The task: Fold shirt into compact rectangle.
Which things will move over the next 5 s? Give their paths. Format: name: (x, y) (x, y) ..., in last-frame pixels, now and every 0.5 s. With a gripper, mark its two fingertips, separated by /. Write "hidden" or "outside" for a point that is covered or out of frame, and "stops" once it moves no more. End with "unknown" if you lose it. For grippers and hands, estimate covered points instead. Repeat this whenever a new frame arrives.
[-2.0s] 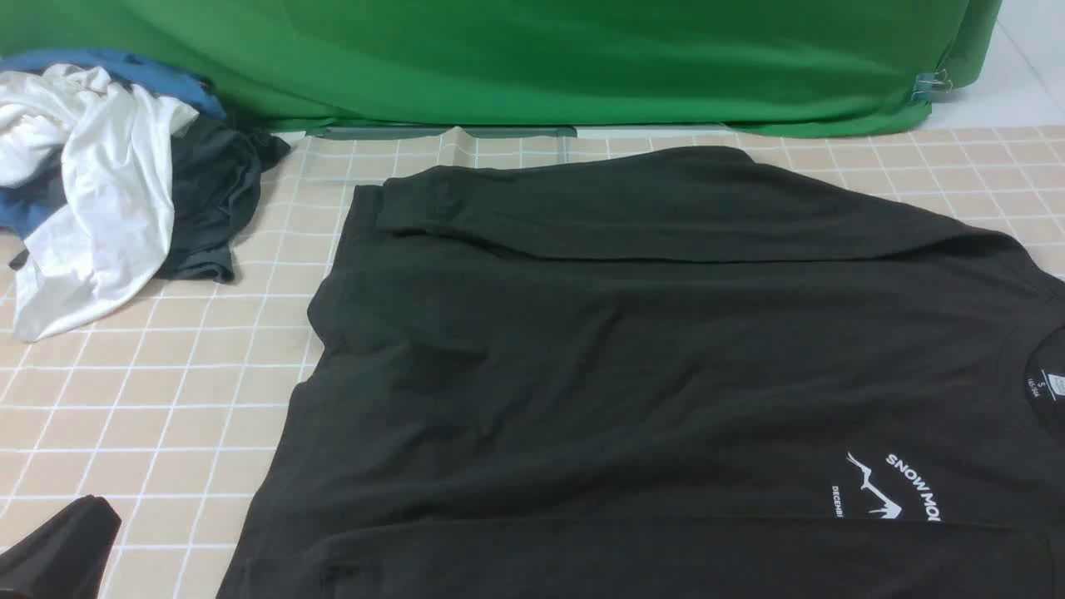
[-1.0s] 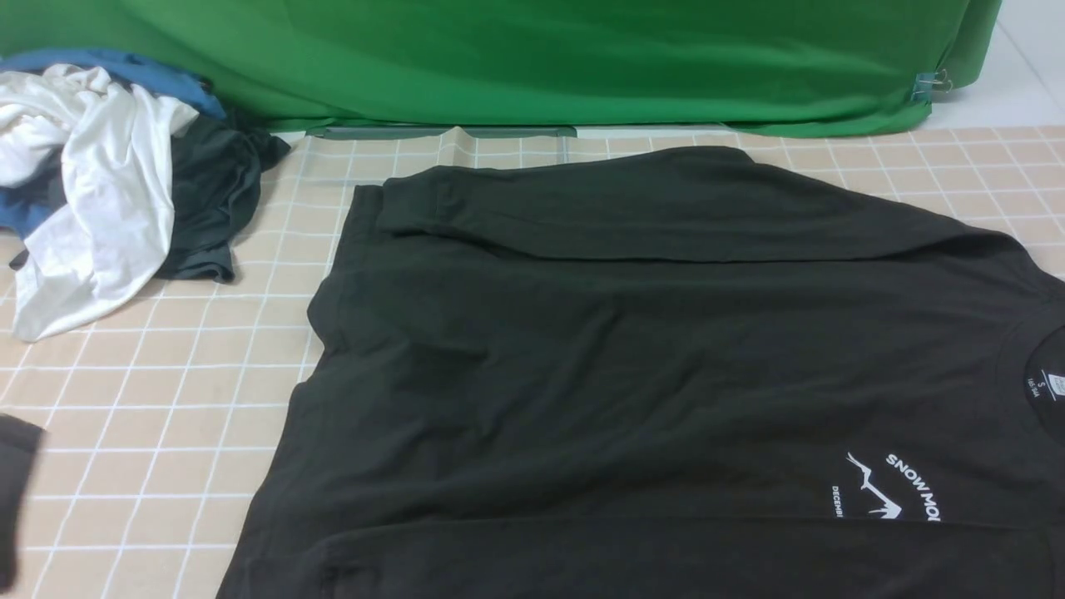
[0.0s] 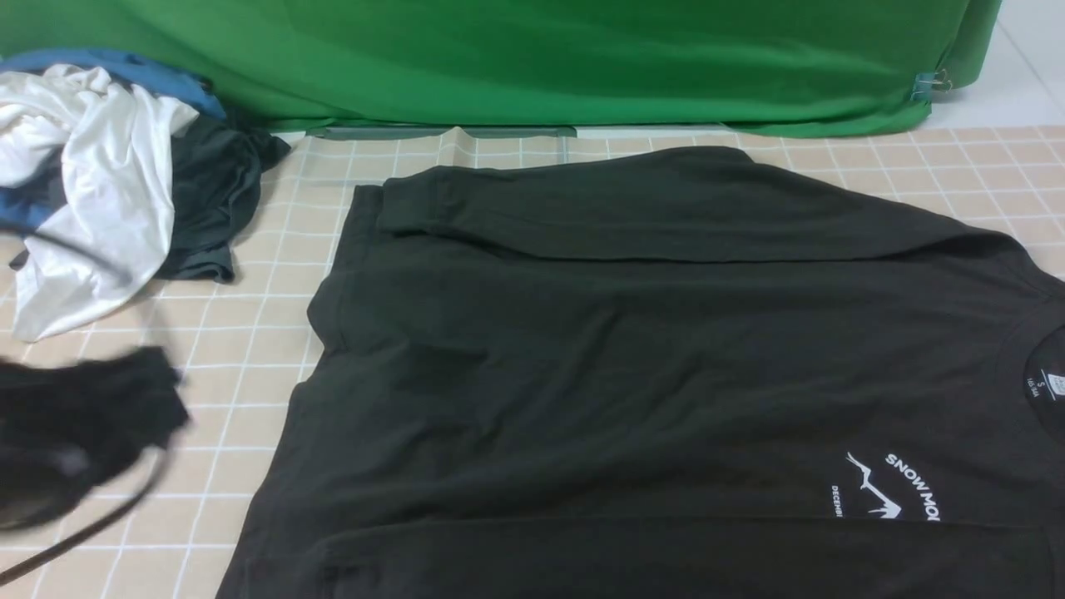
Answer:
robot's left gripper: (152, 422)/(154, 421) (245, 588)/(247, 587) (229, 547)/(271, 542) (231, 566)/(298, 559) (241, 548)/(246, 547) (260, 313)/(265, 313) (294, 264)/(298, 264) (294, 260)/(334, 265) (401, 452)/(403, 452) (382, 549)/(383, 549) (384, 549)/(386, 549)
robot's right gripper: outside (1048, 432)/(1053, 431) (1047, 412)/(1053, 410) (1047, 405)/(1053, 403) (1046, 404)/(1054, 401) (1046, 390)/(1056, 386) (1047, 376)/(1057, 372) (1020, 440)/(1063, 431) (967, 552)/(1054, 538) outside/(991, 588) outside

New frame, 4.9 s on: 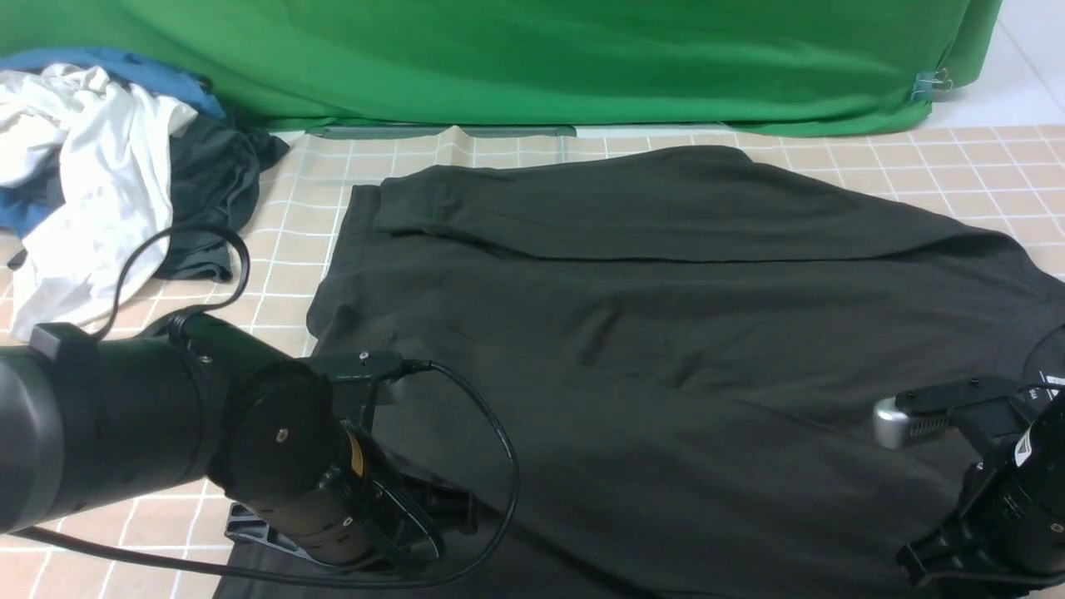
robot's left gripper: (384, 549)/(386, 549) (378, 557)/(380, 557) (331, 322)/(332, 321) (331, 216)/(354, 210) (364, 236)/(413, 221) (393, 211)/(394, 211) (352, 173)/(356, 172) (362, 233)/(409, 229) (390, 231)/(416, 229) (393, 243)/(403, 241) (366, 179)/(371, 178)
robot's right gripper: outside outside outside (1036, 567)/outside (1033, 564)/outside (1032, 562)/outside (1027, 550)/(1063, 540) (1023, 542)/(1060, 532) (1017, 529)/(1055, 519) stops

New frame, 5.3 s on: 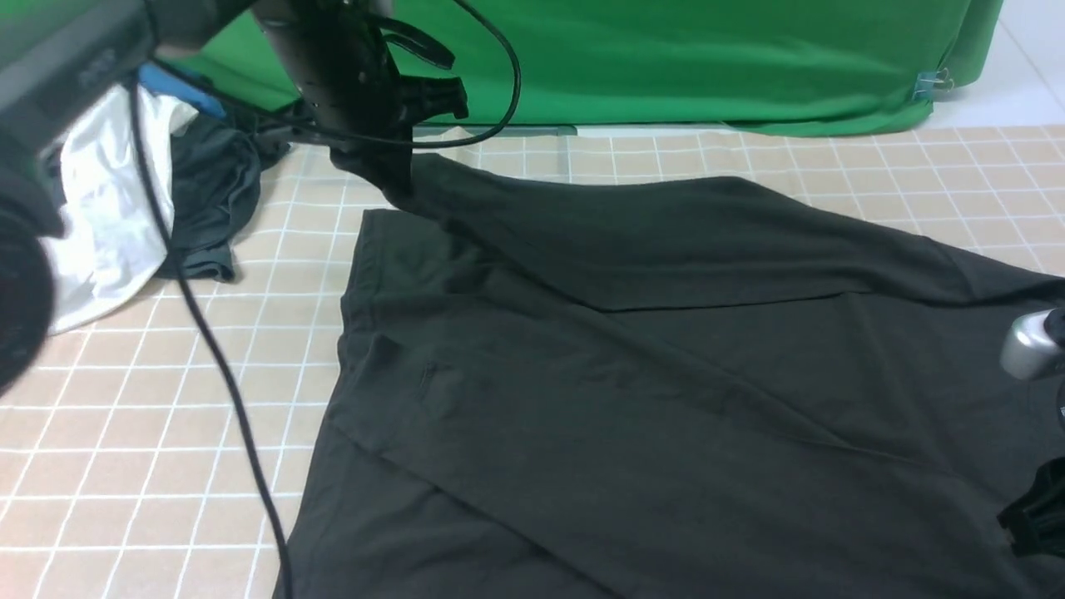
robot's left gripper: (365, 178)/(370, 177) (325, 295)/(331, 294) (312, 403)/(318, 402) (292, 427)/(335, 417) (346, 312)/(348, 312) (366, 347)/(367, 347) (366, 346)/(367, 346) (366, 347)/(367, 347) (295, 318)/(297, 318) outside outside
robot's right gripper: (1016, 527)/(1053, 517) (1007, 505)/(1044, 495) (1001, 490)/(1038, 481) (1021, 439)/(1050, 432) outside (1035, 291)/outside (1033, 281)/(1040, 285) (1060, 230)/(1063, 233) outside outside (1017, 233)/(1051, 233)

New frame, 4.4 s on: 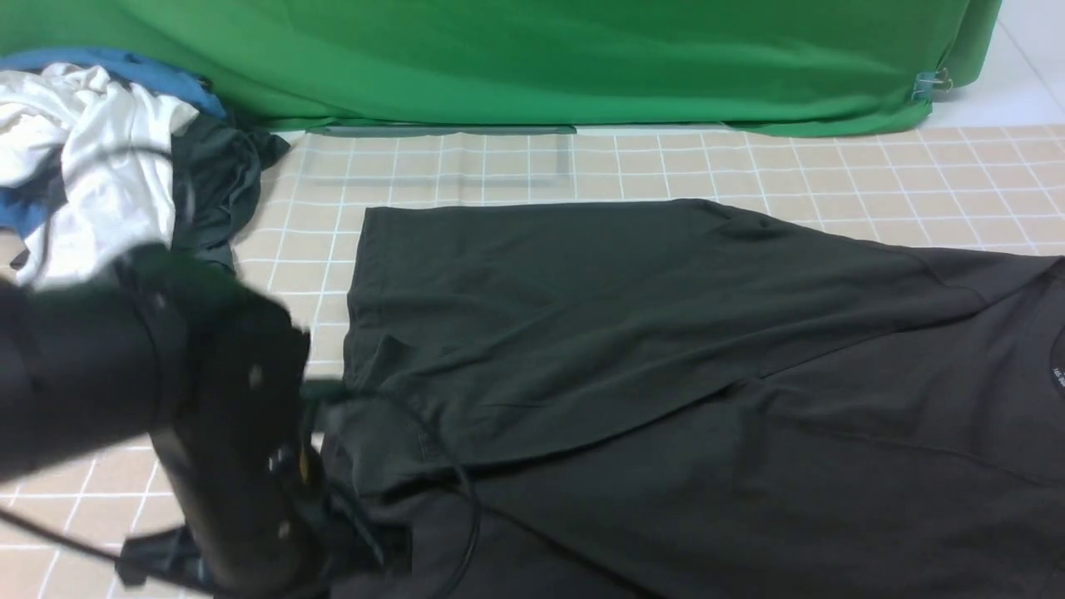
dark long-sleeve shirt: (691, 413) (691, 413) (691, 413) (686, 413) (686, 413) (684, 403) (677, 354) (676, 326) (676, 321) stops
robot's left gripper: outside outside outside outside outside outside (256, 335)/(261, 333) (329, 229)/(333, 228) (339, 229)/(343, 228) (338, 236)/(342, 235) (342, 213)/(346, 211)
robot's right gripper: outside (1029, 232)/(1063, 233) outside (1021, 548)/outside (998, 593)/outside (1055, 574)/(1063, 574) (1057, 395)/(1063, 396) (959, 252)/(970, 252) (848, 275)/(893, 268) (770, 313)/(812, 295) (792, 242)/(796, 240)

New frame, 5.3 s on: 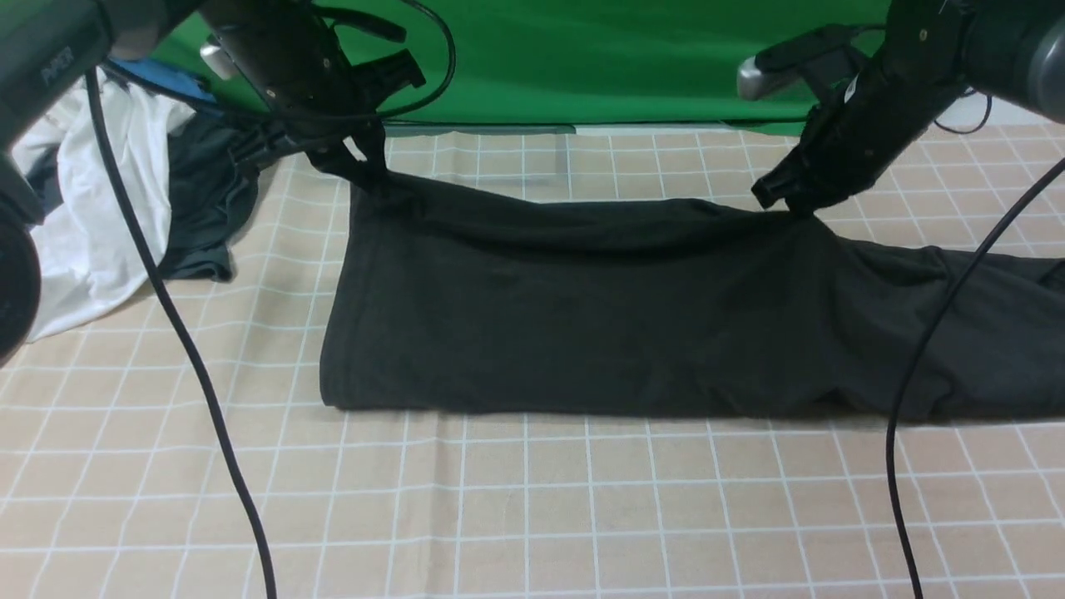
dark long-sleeve shirt: (674, 311) (681, 305) (688, 300) (692, 296) (692, 296) (692, 296) (692, 295) (692, 295) (676, 303) (655, 314) (642, 320)
robot's left gripper: (343, 177)/(346, 175) (336, 159)/(339, 157) (332, 157)/(356, 142) (338, 149)/(340, 148) (420, 219)/(421, 219) (425, 168)/(426, 168) (312, 222)/(314, 222) (288, 289)/(334, 279) (322, 333)/(345, 328) (305, 326)/(309, 325) (231, 367)/(235, 367)
robot's right gripper: (795, 205)/(799, 203) (776, 161)/(779, 160) (749, 170)/(782, 155) (873, 98)/(878, 96) (861, 106)/(865, 104) (859, 102)/(863, 100) (863, 115)/(867, 113) (839, 113)/(843, 112) (835, 112)/(839, 110) (835, 109)/(839, 108) (876, 122)/(884, 120)

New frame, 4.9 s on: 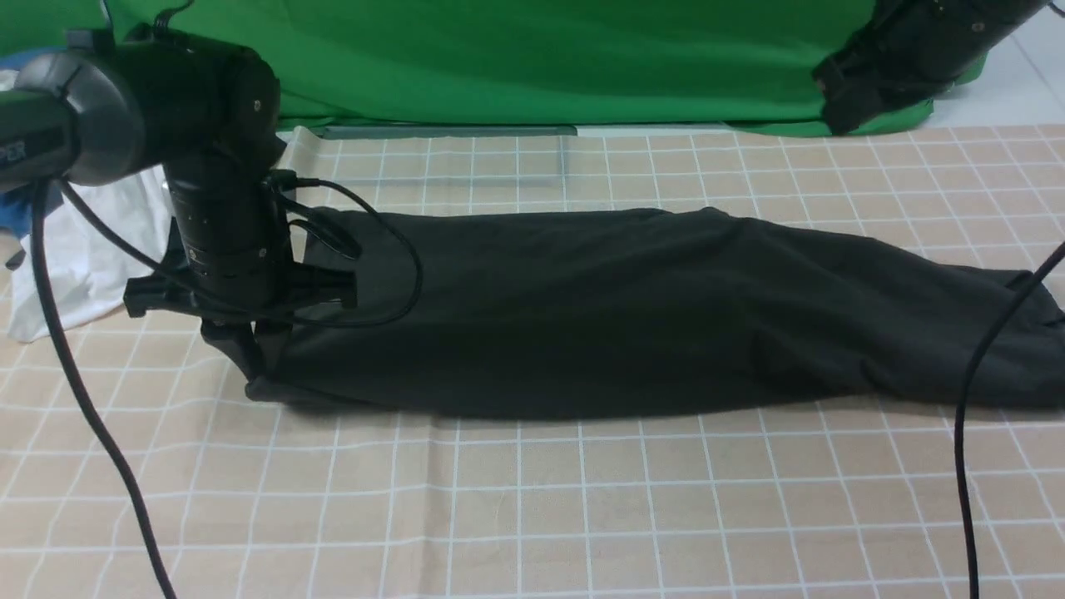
robot's left gripper: (232, 367)/(236, 367) (148, 325)/(174, 327) (323, 333)/(333, 331) (339, 371)/(345, 370) (340, 372)/(346, 371) (334, 345)/(340, 344) (357, 319)/(363, 318) (360, 358)/(365, 357) (357, 369)/(362, 368) (330, 283)/(336, 282) (302, 244)/(309, 242)
robot's right gripper: (837, 120)/(842, 119) (989, 162)/(1051, 163) (951, 298)/(1006, 296) (938, 306)/(946, 304) (980, 259)/(989, 258) (1000, 232)/(1050, 230) (1059, 353)/outside (1028, 381)/(1052, 385) outside (1021, 304)/outside (989, 346)/(1052, 356)

